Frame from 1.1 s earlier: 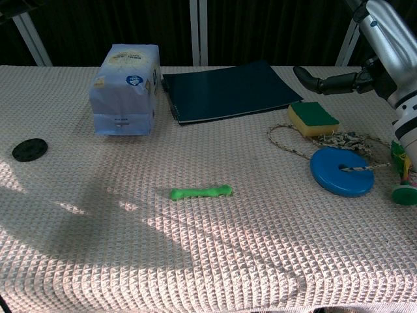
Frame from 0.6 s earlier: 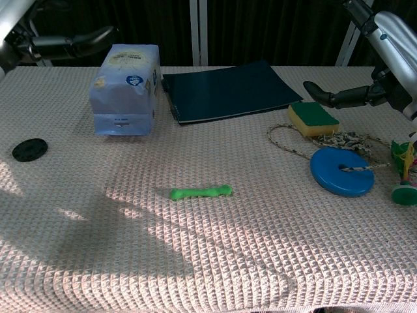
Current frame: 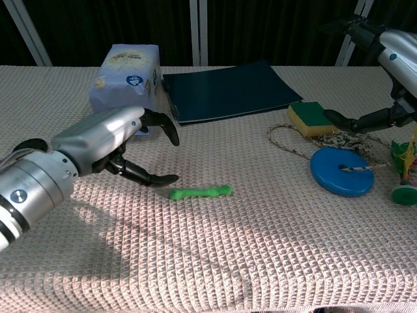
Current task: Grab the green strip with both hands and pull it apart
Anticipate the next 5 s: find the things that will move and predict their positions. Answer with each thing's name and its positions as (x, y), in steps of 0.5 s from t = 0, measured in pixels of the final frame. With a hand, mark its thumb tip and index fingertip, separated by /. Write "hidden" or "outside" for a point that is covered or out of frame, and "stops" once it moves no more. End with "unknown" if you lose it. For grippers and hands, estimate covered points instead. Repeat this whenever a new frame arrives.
left robot hand: (178, 177)/(177, 144) (183, 196)/(180, 171) (182, 201)/(181, 179) (183, 199)/(182, 182) (180, 193)/(179, 184) stops
right robot hand: (324, 112)/(321, 29) (318, 131)/(308, 59) (308, 133)/(297, 62) (306, 135)/(296, 65) (306, 138)/(295, 70) (300, 152)/(287, 108) (267, 173)/(258, 153) (246, 185)/(239, 167) (231, 192)/(225, 175) (224, 194)/(219, 180) (222, 196)/(218, 183)

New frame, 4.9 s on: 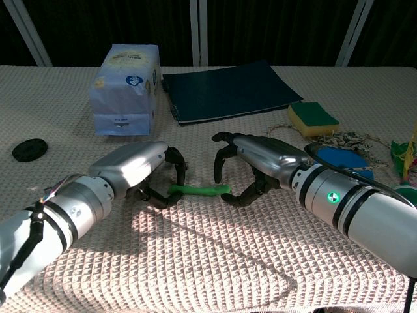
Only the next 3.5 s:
green clay strip: (199, 190) (199, 190) (199, 190) (198, 184) (195, 161) (192, 129) (182, 110) (140, 113)
left robot hand: (182, 193)/(180, 186) (182, 193)/(180, 186) (181, 193)/(179, 186) (180, 189)/(178, 182) (177, 167)/(175, 160) (171, 135)/(169, 127) (157, 115)/(155, 107) (128, 104)/(126, 96)
right robot hand: (222, 196)/(218, 183) (223, 196)/(220, 185) (220, 195)/(219, 185) (218, 185)/(218, 178) (213, 158)/(214, 150) (211, 126)/(214, 119) (227, 102)/(230, 93) (253, 78)/(258, 69)

